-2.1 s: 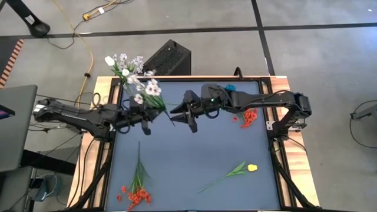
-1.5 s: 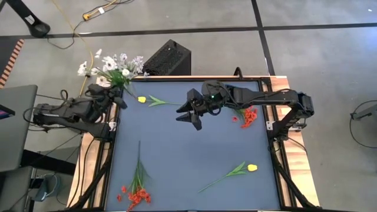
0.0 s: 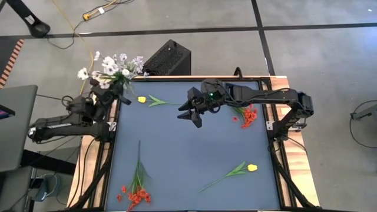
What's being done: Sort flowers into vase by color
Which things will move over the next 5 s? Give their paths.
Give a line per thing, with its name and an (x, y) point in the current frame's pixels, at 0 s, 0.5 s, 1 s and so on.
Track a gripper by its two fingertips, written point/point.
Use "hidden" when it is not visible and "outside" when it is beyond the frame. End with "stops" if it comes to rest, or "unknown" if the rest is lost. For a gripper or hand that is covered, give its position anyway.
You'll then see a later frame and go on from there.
white flower bunch: (103, 74) (115, 78) (109, 75) (97, 74) (93, 74) (96, 76) (100, 76) (108, 77) (115, 78) (124, 74) (123, 73)
robot's left gripper: (124, 75)/(124, 75) (132, 80)/(132, 80) (129, 83)/(129, 83) (114, 81)/(114, 81) (112, 77)/(112, 77) (112, 78)/(112, 78) (112, 79)/(112, 79) (119, 83)/(119, 83) (124, 86)/(124, 86) (121, 85)/(125, 85) (120, 88)/(125, 89)

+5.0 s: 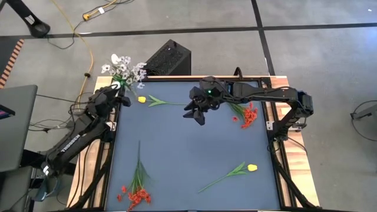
red flower bunch: (137, 184) (137, 184) (137, 184) (137, 184) (137, 184) (137, 184) (133, 182) (146, 172) (158, 165) (162, 166) (162, 167)
robot's left gripper: (120, 88)/(125, 89) (136, 102)/(138, 103) (146, 113)/(146, 114) (155, 139)/(155, 142) (139, 150)/(142, 152) (136, 157)/(140, 158) (139, 161)/(144, 163) (156, 153)/(156, 153) (171, 142)/(171, 142) (179, 146)/(179, 146) (179, 146)/(179, 146)
robot's right gripper: (183, 117)/(185, 110) (194, 118)/(196, 112) (202, 115)/(204, 109) (209, 121)/(211, 115) (206, 133)/(207, 126) (204, 132)/(204, 125) (203, 132)/(203, 125) (201, 133)/(202, 125) (188, 136)/(185, 127) (187, 137)/(184, 130) (189, 136)/(188, 134)

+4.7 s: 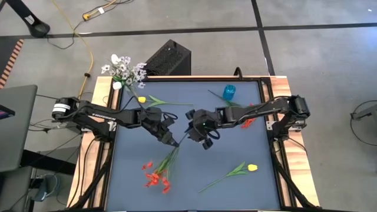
red flower bunch: (164, 167) (161, 168) (164, 165) (171, 139) (166, 92) (160, 99) (164, 108) (164, 105) (169, 107) (168, 105) (168, 103)
robot's left gripper: (179, 146)/(179, 146) (180, 145)/(180, 145) (183, 130)/(184, 132) (181, 119)/(182, 124) (180, 111)/(181, 117) (181, 113)/(181, 120) (181, 115)/(181, 116) (181, 110)/(181, 110) (186, 112)/(186, 112) (186, 108)/(186, 108) (184, 103)/(184, 103)
robot's right gripper: (188, 137)/(186, 132) (190, 137)/(190, 137) (200, 151)/(200, 150) (203, 140)/(203, 140) (192, 123)/(192, 123) (182, 125)/(182, 124) (182, 128)/(182, 127) (183, 136)/(181, 130) (177, 137)/(173, 129) (175, 136)/(172, 128) (172, 128)/(172, 122)

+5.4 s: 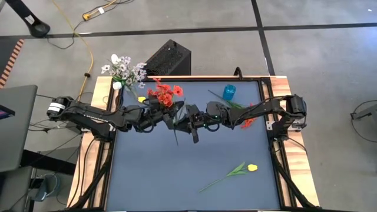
red flower bunch: (167, 102) (169, 101) (182, 78) (201, 62) (219, 58) (233, 55) (232, 60) (233, 66) stops
robot's left gripper: (184, 102)/(184, 102) (185, 110)/(185, 113) (171, 117)/(170, 125) (168, 127)/(169, 135) (171, 126)/(173, 133) (171, 124)/(174, 131) (171, 124)/(174, 131) (171, 125)/(174, 132) (172, 125)/(174, 132) (174, 122)/(176, 130) (175, 119)/(177, 127)
robot's right gripper: (172, 128)/(172, 126) (172, 124)/(172, 124) (183, 101)/(183, 101) (220, 67)/(220, 67) (232, 68)/(232, 68) (230, 72)/(230, 72) (230, 75)/(231, 75) (230, 81)/(232, 80) (228, 90)/(233, 85) (232, 102)/(235, 97) (222, 136)/(222, 128)

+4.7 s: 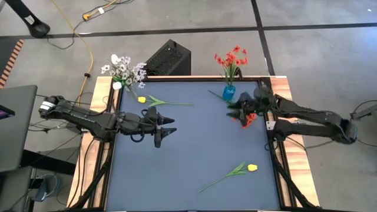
yellow tulip: (234, 174) (234, 174) (234, 174) (234, 174) (234, 173) (231, 168) (217, 144) (206, 130) (206, 134) (206, 135) (204, 131)
robot's left gripper: (175, 121)/(177, 129) (175, 119)/(177, 126) (176, 119)/(177, 127) (176, 120)/(177, 128) (176, 119)/(177, 127) (176, 118)/(177, 125) (185, 136)/(187, 137) (194, 146)/(196, 145) (198, 139)/(197, 138) (195, 146)/(196, 145) (195, 146)/(196, 146)
robot's right gripper: (226, 113)/(228, 107) (222, 147)/(222, 139) (217, 168)/(222, 168) (227, 174)/(228, 167) (236, 177)/(234, 170) (237, 171)/(237, 171) (220, 140)/(219, 140) (203, 125)/(203, 125) (207, 135)/(207, 135) (206, 130)/(206, 130) (203, 126)/(203, 126)

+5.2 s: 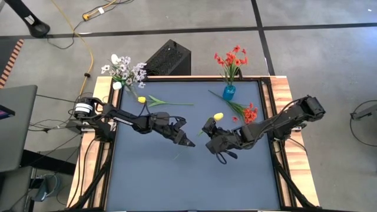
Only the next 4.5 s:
yellow tulip: (203, 130) (203, 129) (204, 121) (204, 114) (204, 118) (204, 119) (204, 118) (210, 117) (216, 115) (233, 97)
robot's left gripper: (195, 146)/(195, 146) (195, 145)/(195, 145) (197, 140)/(197, 140) (199, 136)/(199, 136) (199, 138)/(199, 138) (199, 138)/(199, 138) (199, 138)/(199, 138) (199, 138)/(199, 138) (200, 136)/(199, 138) (198, 137)/(197, 140)
robot's right gripper: (203, 129)/(203, 128) (202, 132)/(201, 130) (211, 148)/(210, 140) (209, 148)/(209, 141) (204, 131)/(204, 125) (192, 135)/(192, 128) (192, 133)/(192, 130) (192, 131)/(192, 131) (198, 126)/(198, 126) (221, 103)/(221, 103)

